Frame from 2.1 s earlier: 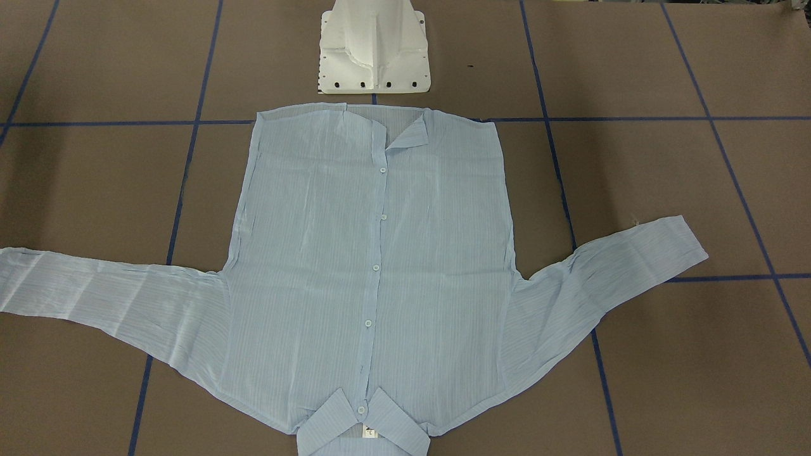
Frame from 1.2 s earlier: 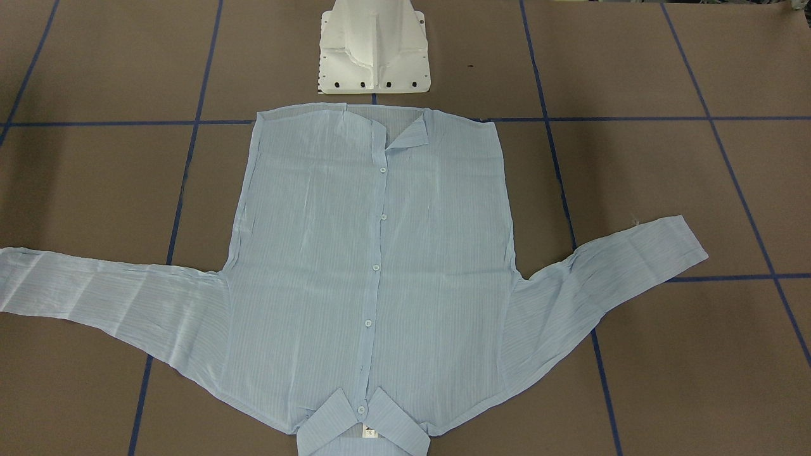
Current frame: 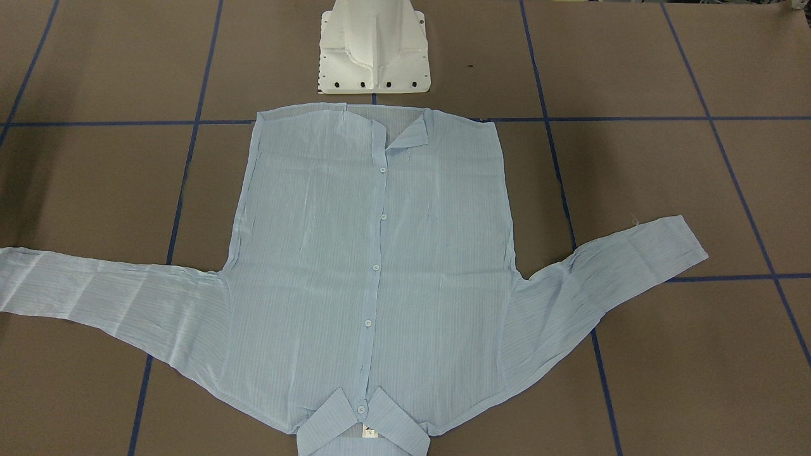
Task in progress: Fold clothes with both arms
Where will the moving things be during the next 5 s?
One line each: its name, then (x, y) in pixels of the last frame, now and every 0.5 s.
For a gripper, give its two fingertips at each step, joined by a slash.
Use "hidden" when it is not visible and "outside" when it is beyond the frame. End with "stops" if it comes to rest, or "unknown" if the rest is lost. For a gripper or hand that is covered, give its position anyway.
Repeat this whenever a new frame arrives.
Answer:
light blue button-up shirt: (365, 277) (365, 277) (365, 277) (365, 277) (365, 277) (365, 277) (365, 278) (365, 278) (369, 278) (382, 278) (394, 277)
robot's right gripper: outside outside (12, 273)/outside (10, 278)/outside (8, 279)/outside (6, 278)/outside outside outside outside (72, 300)/(72, 300) (237, 293)/(237, 294)

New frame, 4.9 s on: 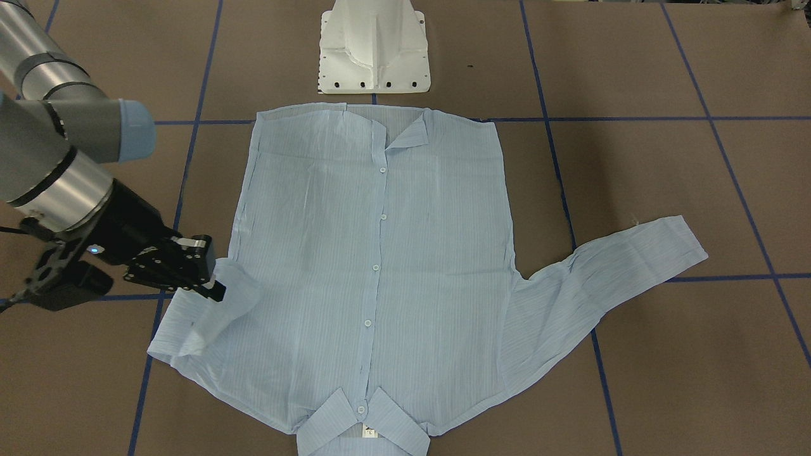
robot's left gripper: outside outside outside outside outside outside (787, 229)/(752, 235) (722, 223)/(692, 232) (706, 223)/(679, 232) (705, 225)/(680, 234) (701, 227)/(676, 235)
robot's right gripper: (218, 296)/(218, 296) (368, 283)/(367, 283) (415, 304)/(414, 304) (480, 301)/(466, 305) (505, 287)/(455, 302) (451, 282)/(398, 293) (351, 281)/(294, 292) (270, 271)/(211, 285) (255, 265)/(195, 279) stops

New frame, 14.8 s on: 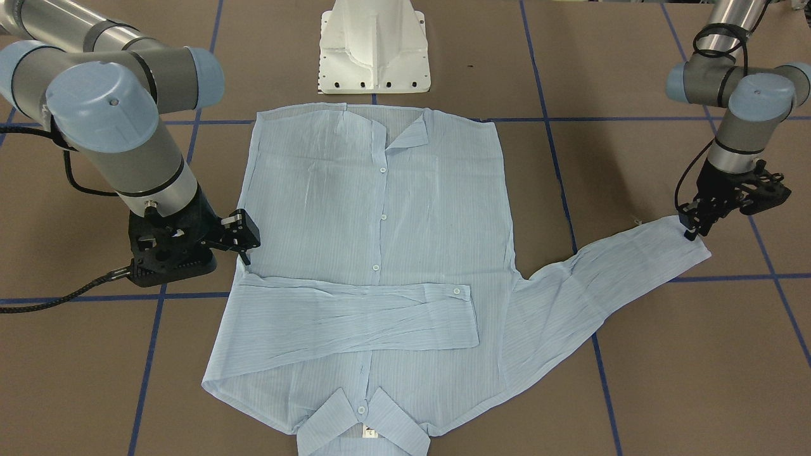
light blue button-up shirt: (403, 276) (403, 276) (399, 276) (395, 276) (389, 276) (379, 276) (376, 276) stops
robot's left gripper: (700, 235)/(689, 239) (699, 236)/(690, 239) (692, 237)/(692, 237) (660, 234)/(660, 234) (571, 264)/(571, 264) (459, 290)/(459, 290) (387, 296)/(387, 296) (339, 279)/(339, 279) (295, 253)/(274, 258) (316, 253)/(269, 263) (390, 227)/(345, 233)
robot's right gripper: (245, 261)/(186, 274) (245, 261)/(186, 274) (243, 261)/(184, 274) (224, 251)/(165, 263) (179, 240)/(119, 250) (123, 235)/(63, 246) (106, 237)/(46, 248) (106, 240)/(46, 251) (111, 242)/(51, 253) (119, 242)/(58, 254) (176, 226)/(123, 234)

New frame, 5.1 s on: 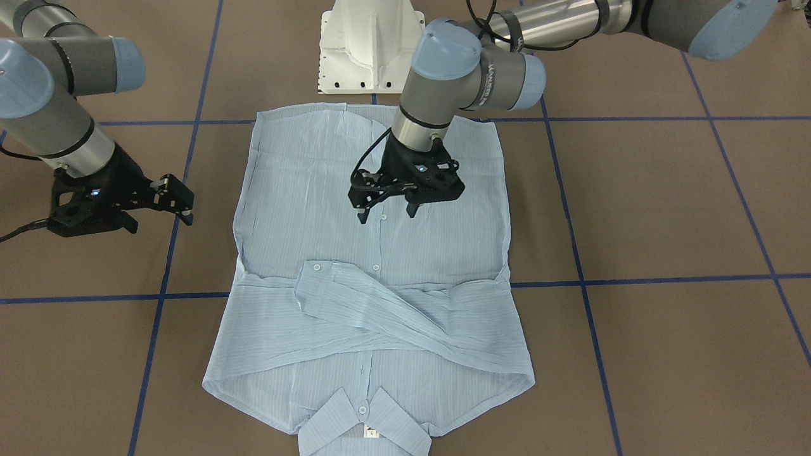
robot's left gripper: (405, 219)/(360, 224) (468, 189)/(424, 189) (479, 166)/(434, 164) (478, 149)/(432, 146) (477, 147)/(431, 143) (478, 148)/(432, 144) (479, 149)/(433, 145) (479, 150)/(434, 147) (487, 151)/(443, 149) (505, 131)/(467, 135) (506, 136)/(471, 141)
robot's right gripper: (190, 221)/(139, 229) (260, 175)/(216, 181) (259, 148)/(217, 151) (262, 135)/(223, 137) (269, 127)/(230, 129) (270, 125)/(240, 127) (266, 126)/(249, 127) (260, 126)/(259, 126) (264, 121)/(264, 121) (272, 120)/(272, 120) (274, 122)/(274, 122)

